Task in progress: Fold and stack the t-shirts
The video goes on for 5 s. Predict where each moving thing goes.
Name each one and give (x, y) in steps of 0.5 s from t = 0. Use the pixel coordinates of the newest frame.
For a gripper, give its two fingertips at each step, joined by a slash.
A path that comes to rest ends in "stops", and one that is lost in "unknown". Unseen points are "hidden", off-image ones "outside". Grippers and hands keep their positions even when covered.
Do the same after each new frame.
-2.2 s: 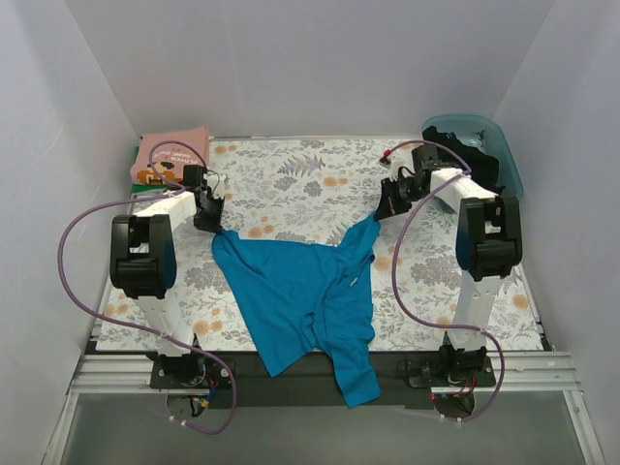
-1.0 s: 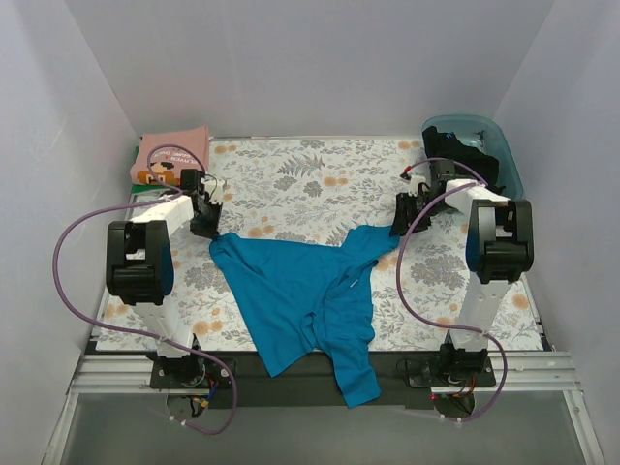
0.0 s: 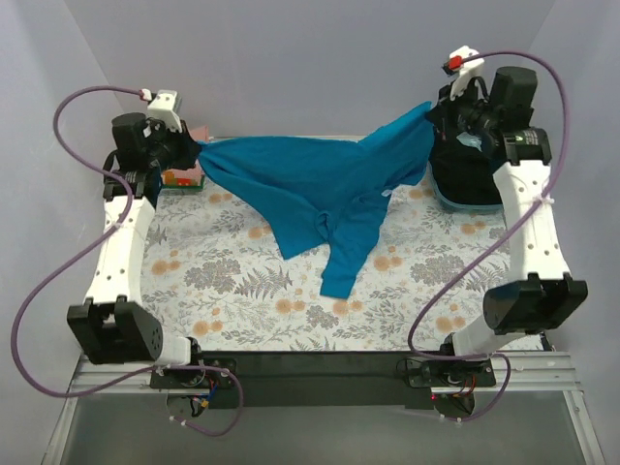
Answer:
teal t-shirt: (329, 186) (371, 173) (368, 206) (325, 252) (305, 260) (302, 260) (302, 260) (302, 260) (302, 260) (302, 255) (301, 253)
robot's left gripper: (206, 146)/(206, 146) (177, 130)/(177, 130) (138, 125)/(138, 125) (205, 173)/(205, 173) (213, 179)/(222, 170) (209, 208)/(220, 201) (214, 286)/(223, 282) (202, 288)/(215, 281) (206, 299)/(219, 290) (184, 302)/(200, 292) (175, 278)/(191, 269)
robot's right gripper: (428, 111)/(428, 111) (516, 72)/(516, 72) (596, 26)/(596, 26) (396, 132)/(396, 132) (361, 137)/(383, 116) (370, 209)/(385, 193) (380, 260)/(392, 249) (383, 257)/(395, 247) (384, 256)/(395, 246) (388, 247)/(399, 236) (382, 236)/(396, 222)

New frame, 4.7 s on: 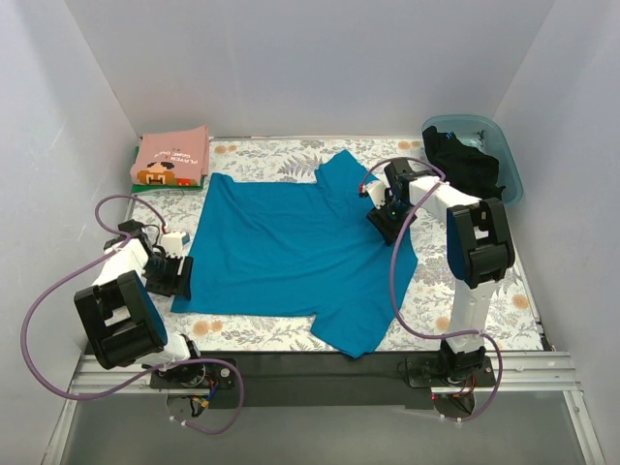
teal t-shirt: (301, 253) (301, 253) (301, 253) (312, 260) stops
robot's left gripper: (180, 302)/(197, 293) (181, 264)/(195, 257) (212, 264)/(219, 261) (203, 307)/(211, 305) (215, 219)/(221, 215) (230, 218)/(233, 215) (222, 222)/(228, 218) (218, 167)/(228, 159) (221, 184)/(231, 175) (223, 185)/(234, 177) (226, 182)/(237, 173)
robot's right gripper: (388, 243)/(399, 231) (383, 226)/(396, 210) (391, 272)/(399, 262) (407, 298)/(414, 283) (383, 211)/(390, 203) (378, 197)/(382, 194) (374, 196)/(381, 191) (383, 155)/(398, 149) (372, 166)/(386, 162) (369, 161)/(383, 157) (370, 159)/(371, 159)

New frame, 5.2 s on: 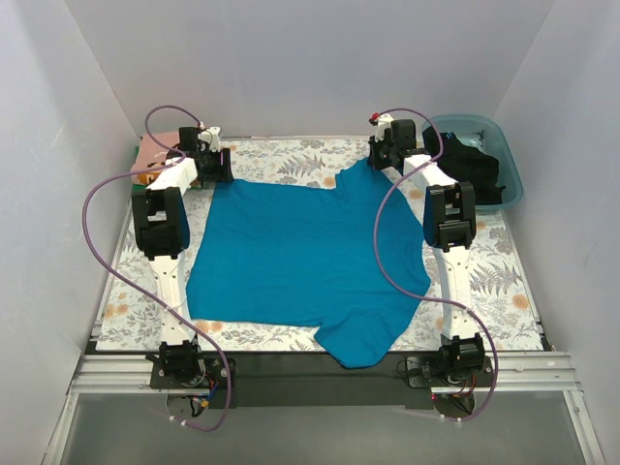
teal t-shirt: (313, 261) (313, 260) (314, 258) (314, 258) (314, 258) (313, 258) (313, 258) (312, 260) (311, 265) (311, 276) (311, 277)
robot's left gripper: (225, 182)/(236, 173) (228, 178)/(228, 178) (226, 180)/(227, 179) (221, 176)/(228, 172) (225, 176)/(228, 174) (228, 178)/(228, 178) (220, 176)/(220, 176) (215, 183)/(215, 183) (210, 192)/(210, 192) (211, 216)/(211, 216) (211, 224)/(211, 224)
robot's right gripper: (369, 159)/(369, 159) (370, 157)/(370, 157) (376, 133)/(376, 133) (376, 136)/(376, 136) (375, 138)/(375, 138) (375, 139)/(375, 139) (379, 143)/(379, 143) (383, 157)/(383, 157) (388, 179)/(388, 179) (387, 218)/(387, 218) (382, 242)/(382, 242)

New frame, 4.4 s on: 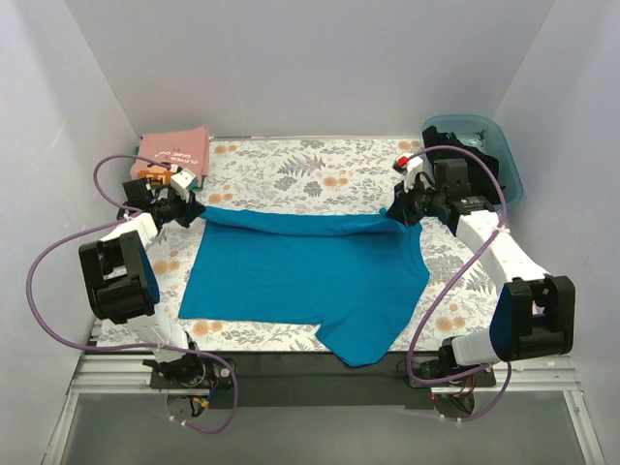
robot's left gripper: (211, 212)/(211, 212) (211, 223)/(211, 223) (212, 233)/(212, 233) (205, 244)/(209, 244) (230, 230)/(235, 231) (258, 232)/(263, 233) (259, 235)/(264, 236) (259, 238)/(264, 239) (258, 238)/(263, 239) (259, 238)/(264, 238) (258, 233)/(263, 233)
robot's right gripper: (387, 212)/(387, 212) (382, 241)/(382, 241) (384, 246)/(384, 246) (384, 269)/(393, 258) (366, 228)/(371, 223) (354, 235)/(365, 227) (353, 235)/(363, 229) (355, 234)/(355, 234) (344, 259)/(344, 259) (347, 258)/(348, 257) (374, 254)/(374, 253)

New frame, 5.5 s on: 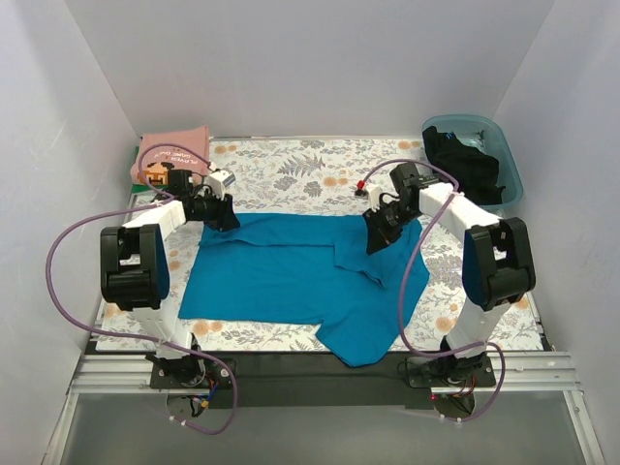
teal t-shirt: (311, 277) (311, 278) (311, 280) (311, 269) (311, 252) (311, 238) stops
robot's left gripper: (242, 226)/(245, 225) (235, 245)/(238, 245) (214, 217)/(220, 215) (212, 226)/(218, 224) (210, 203)/(210, 203) (207, 199)/(215, 194) (214, 243)/(225, 238) (214, 275)/(227, 272) (211, 284)/(224, 283) (200, 286)/(210, 289) (198, 291)/(204, 293)
robot's right gripper: (366, 253)/(368, 251) (385, 256)/(387, 255) (389, 232)/(392, 230) (391, 234)/(394, 232) (388, 207)/(392, 204) (381, 192)/(401, 176) (385, 274)/(391, 257) (387, 289)/(394, 272) (385, 285)/(387, 281) stops

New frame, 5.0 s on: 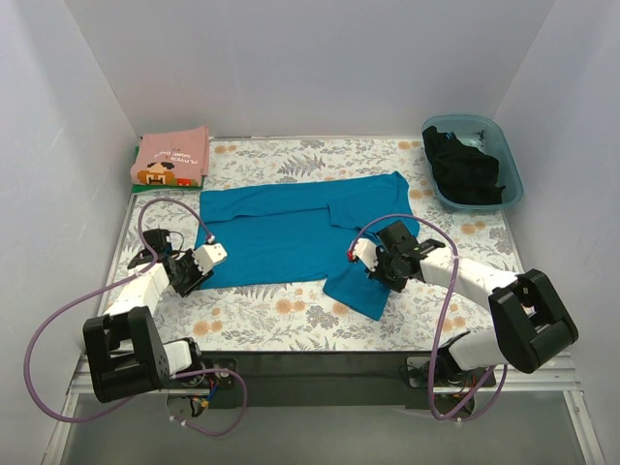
teal t-shirt: (311, 237) (311, 238) (311, 238) (313, 243) (314, 243) (312, 235) (311, 227) (311, 224) stops
robot's left gripper: (198, 291)/(204, 293) (199, 285)/(205, 287) (199, 296)/(203, 298) (200, 299)/(200, 299) (197, 286)/(197, 286) (197, 256)/(197, 256) (203, 243)/(203, 243) (203, 237)/(203, 237) (204, 235)/(204, 235) (208, 235)/(208, 235) (208, 232)/(208, 232)
robot's right gripper: (387, 283)/(387, 283) (389, 287)/(389, 287) (390, 287)/(390, 287) (396, 288)/(396, 288) (399, 283)/(399, 283) (398, 243)/(398, 243) (394, 226)/(394, 226) (393, 220)/(393, 220) (394, 220)/(394, 220) (396, 219)/(396, 219) (397, 213)/(397, 213)

